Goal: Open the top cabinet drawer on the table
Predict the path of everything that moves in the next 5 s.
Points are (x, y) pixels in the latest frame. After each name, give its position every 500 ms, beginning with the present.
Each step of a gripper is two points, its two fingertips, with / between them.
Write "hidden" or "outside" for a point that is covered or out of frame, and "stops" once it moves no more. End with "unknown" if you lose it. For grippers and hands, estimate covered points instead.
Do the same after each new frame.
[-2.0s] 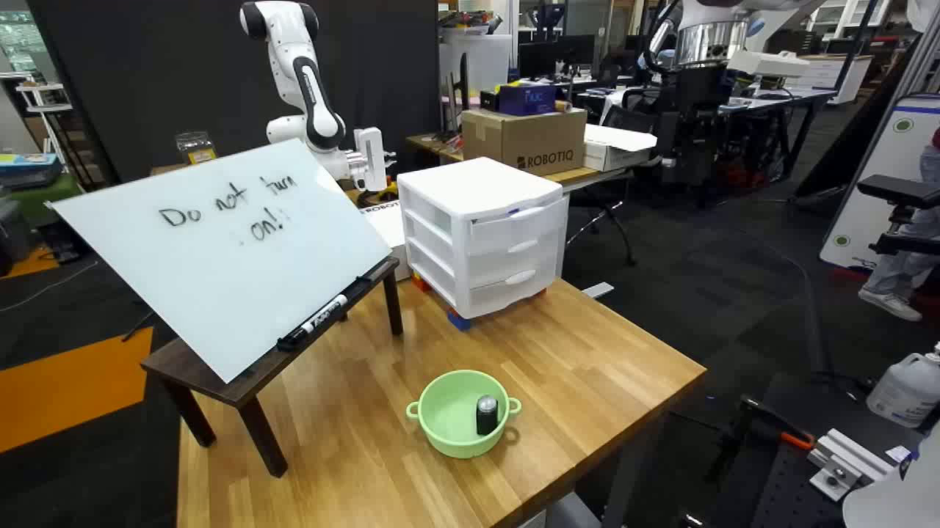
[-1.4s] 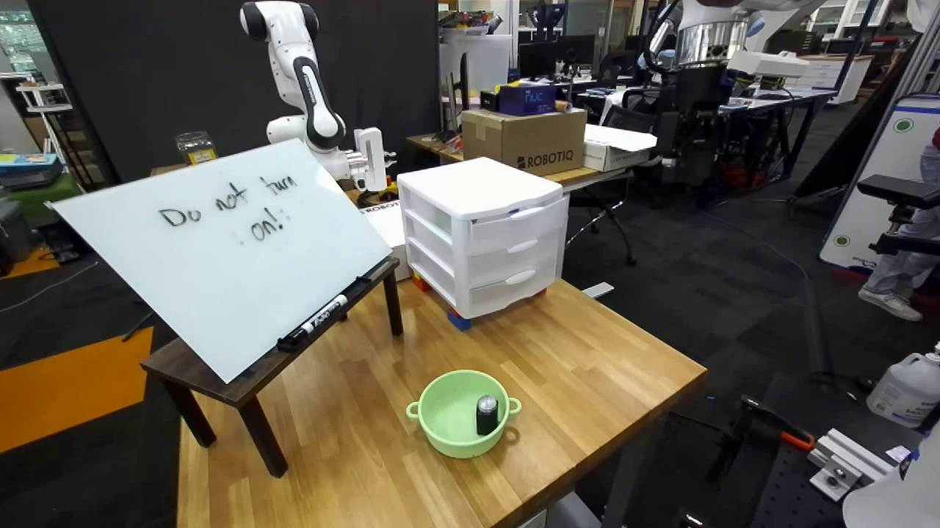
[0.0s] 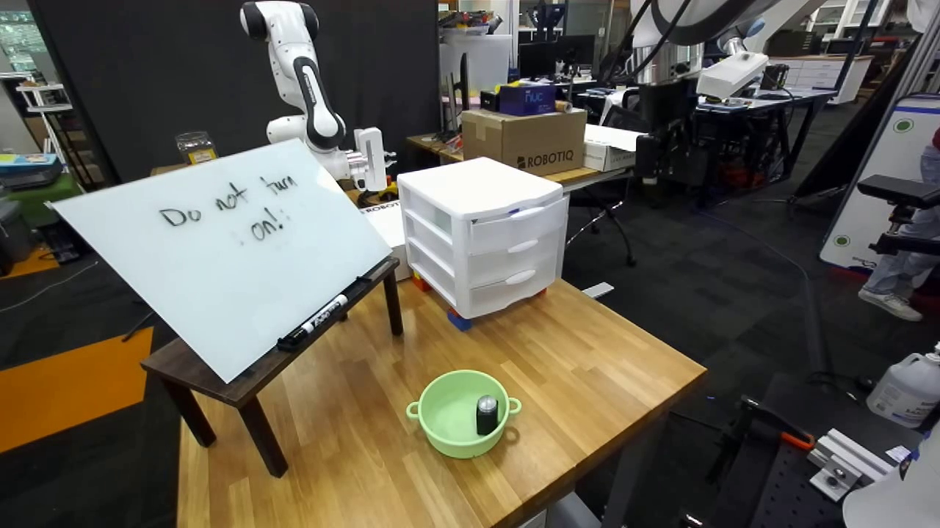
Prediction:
gripper: (678, 173)/(655, 194) (678, 173)/(656, 195) (666, 166)/(647, 202) (653, 163)/(639, 205) (648, 165)/(636, 207) (603, 166)/(602, 209) (597, 156)/(598, 201) (577, 154)/(579, 198) (531, 163)/(545, 205) stops

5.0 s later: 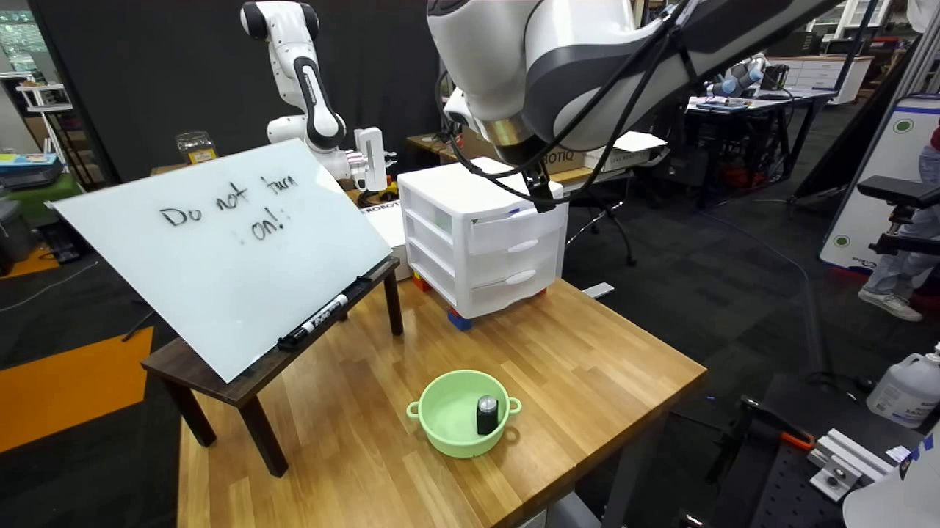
gripper: (531, 163)/(546, 205) (519, 155)/(537, 198) (531, 162)/(549, 204) (533, 182)/(550, 221) (524, 201)/(543, 238) (518, 200)/(536, 238) (513, 205)/(530, 241) (513, 206)/(529, 243) (520, 207)/(533, 244) (526, 206)/(536, 243) (531, 207)/(536, 229)

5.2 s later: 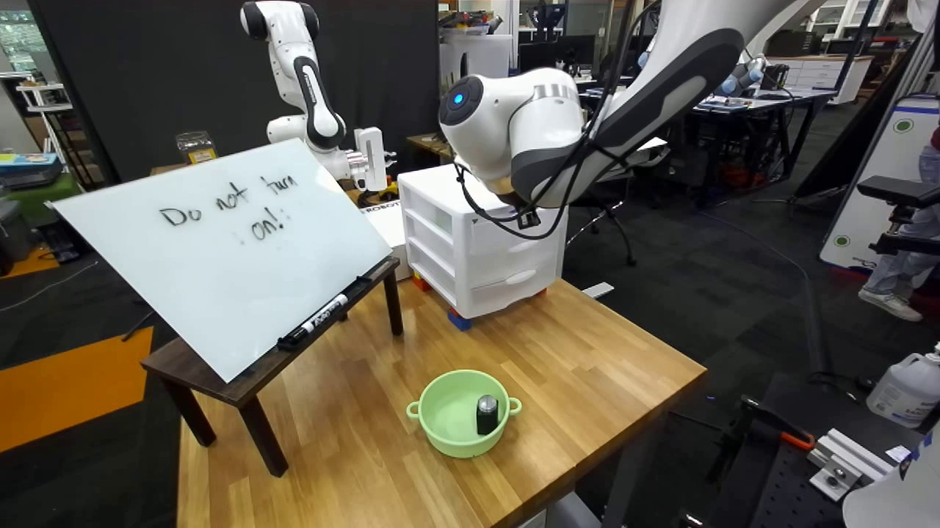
white plastic top drawer: (488, 210) (488, 210) (488, 210) (499, 217) (510, 224) (518, 230) (521, 234) (524, 238) (526, 241) (527, 243) (530, 248)
white plastic drawer cabinet: (483, 239) (483, 239) (483, 239) (488, 240) (493, 240) (497, 241) (498, 241) stops
gripper: (531, 207)/(534, 221) (530, 206)/(532, 218) (530, 207)/(533, 219) (538, 213)/(540, 225) (546, 226)/(548, 238) (549, 233)/(552, 245) (552, 235)/(555, 247) (551, 244)/(555, 257) (552, 246)/(556, 259) (551, 248)/(555, 262) (550, 253)/(555, 266)

